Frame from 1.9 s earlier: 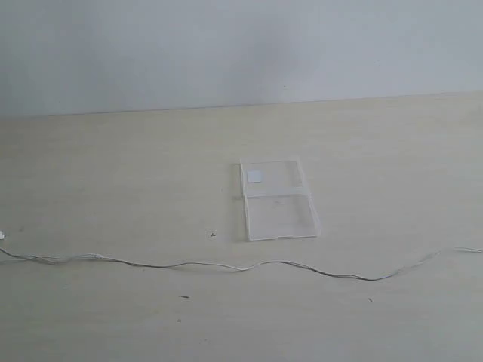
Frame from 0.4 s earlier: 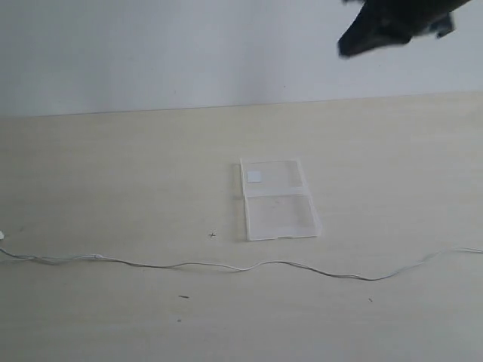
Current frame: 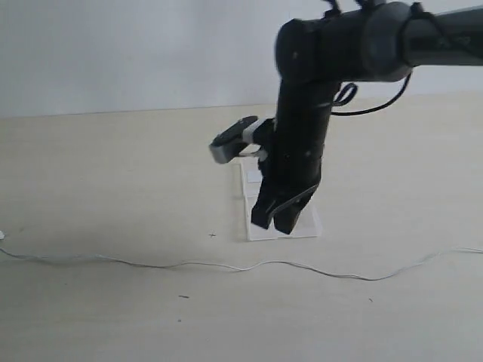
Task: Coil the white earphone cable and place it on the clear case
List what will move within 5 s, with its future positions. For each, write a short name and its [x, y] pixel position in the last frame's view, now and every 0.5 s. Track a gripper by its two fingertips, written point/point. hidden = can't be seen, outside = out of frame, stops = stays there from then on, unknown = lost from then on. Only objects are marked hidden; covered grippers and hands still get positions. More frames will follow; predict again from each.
white earphone cable: [230, 267] [230, 267] [230, 267] [230, 267] [230, 267] [230, 267] [227, 229] [217, 169] [260, 154] [326, 172] [321, 161]
robot's right gripper: [284, 228]/[284, 228] [259, 252]/[259, 251] [273, 259]/[276, 254] [292, 282]/[293, 280] [294, 283]/[301, 261] [301, 284]/[307, 267] [308, 276]/[308, 275] [275, 108]/[276, 108] outside stops

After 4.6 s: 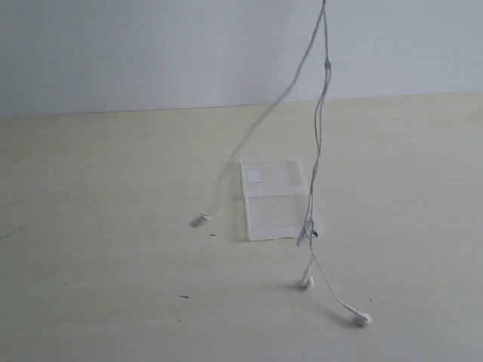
white earphone cable: [306, 167] [325, 159] [343, 151] [301, 163] [331, 172] [326, 172] [328, 174] [345, 173] [323, 171] [306, 167] [284, 171]
robot's left gripper: outside outside outside outside [216, 46]/[216, 46] [284, 78]/[318, 68] [308, 51]/[362, 71] [315, 51]/[369, 78] [313, 50]/[368, 79] [342, 61]/[369, 74] [355, 49]/[378, 60]

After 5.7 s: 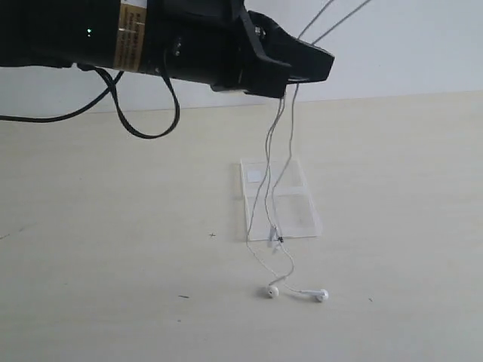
white earphone cable: [276, 167] [264, 150] [251, 145] [192, 138] [161, 150] [130, 161] [108, 172] [120, 181] [118, 175] [116, 159] [113, 155]
robot's left gripper: [331, 68]/[332, 68] [285, 36]/[285, 36] [254, 13]/[254, 13] outside outside [75, 31]/[76, 31] [93, 68]/[94, 68] [95, 71]/[95, 71] [97, 76]/[98, 76] [96, 59]/[96, 59] [99, 68]/[101, 69]
robot's right gripper: outside outside outside outside outside [320, 74]/[321, 74] [175, 55]/[196, 34] [139, 115]/[171, 82] [137, 50]/[138, 49] outside outside

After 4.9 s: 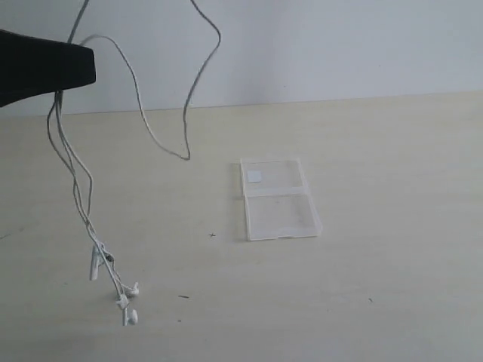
white earphone cable: [110, 155] [125, 155] [125, 145] [130, 143] [135, 140] [143, 140] [141, 141] [126, 143] [125, 147] [124, 138] [107, 117]
robot's left gripper: [95, 65]/[97, 66] [111, 73]/[113, 74] [113, 78]/[114, 79] [113, 83]/[114, 85] [113, 86]/[114, 87] [113, 87]/[114, 88] [113, 90]/[114, 91] [85, 6]/[85, 6] [82, 1]/[83, 0] outside outside
robot's right gripper: outside outside outside outside outside outside outside [315, 133]/[329, 123] [174, 138]/[227, 106] [109, 116]/[165, 95] [77, 80]/[133, 66]

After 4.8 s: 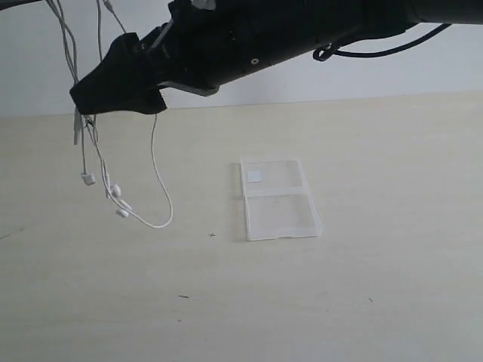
white earphone cable: [107, 119] [106, 115] [92, 101] [96, 103] [113, 90] [145, 85] [171, 124] [222, 124] [263, 134] [274, 148] [276, 134]
robot's left gripper: outside outside outside outside outside outside [106, 109]/[107, 109] [110, 101]/[130, 95] [128, 143]/[128, 143] [117, 176]/[118, 176] [115, 174]/[115, 174]
robot's right gripper: [77, 102]/[133, 85] [51, 85]/[109, 70] [43, 90]/[81, 75] [64, 78]/[73, 75] [76, 76]/[80, 75] outside [139, 59]/[143, 55] [230, 83]/[233, 80] [281, 93]/[284, 92] [274, 146]/[277, 145] [275, 53]/[279, 53]

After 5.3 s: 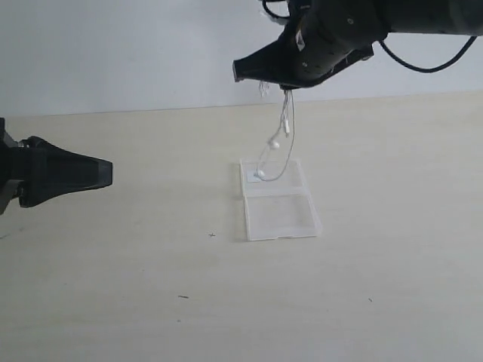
white earphone cable: [276, 117] [285, 174] [285, 202] [276, 202] [266, 210] stops
robot's left gripper: [114, 174]/[115, 174] [114, 174]/[115, 174] [114, 174]/[115, 174] [117, 176]/[117, 176] [107, 182]/[107, 182] [100, 177]/[101, 177] stops
robot's right gripper: [284, 84]/[287, 83] [273, 161]/[276, 160] [285, 200]/[288, 199] [247, 166]/[280, 159] [294, 114]/[297, 113] [456, 101]/[456, 101] outside outside outside outside outside

